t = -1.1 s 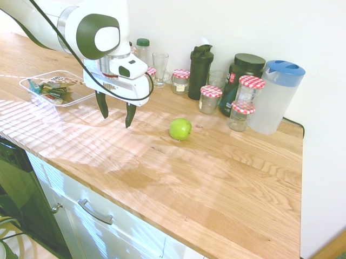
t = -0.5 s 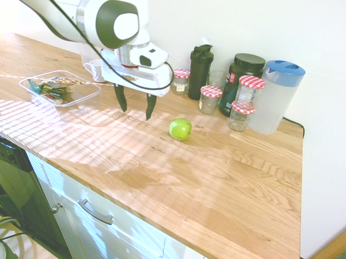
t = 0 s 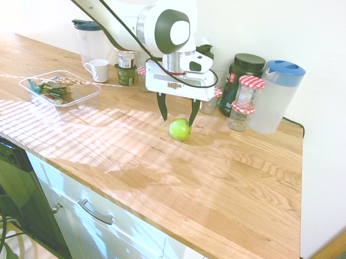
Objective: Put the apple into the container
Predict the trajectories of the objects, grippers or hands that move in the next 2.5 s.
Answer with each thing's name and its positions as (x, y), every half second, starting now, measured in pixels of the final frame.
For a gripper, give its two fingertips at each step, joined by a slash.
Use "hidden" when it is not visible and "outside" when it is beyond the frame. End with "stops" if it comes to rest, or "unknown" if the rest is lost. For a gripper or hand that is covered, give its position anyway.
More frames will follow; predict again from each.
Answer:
green apple: (181, 129) (180, 129) (174, 114) (167, 96) (139, 89) (99, 87)
robot gripper: (165, 120)/(190, 126) (169, 126)/(191, 131) (165, 113)/(186, 118) (158, 94)/(179, 100) (130, 87)/(151, 93) (91, 85)/(112, 91)

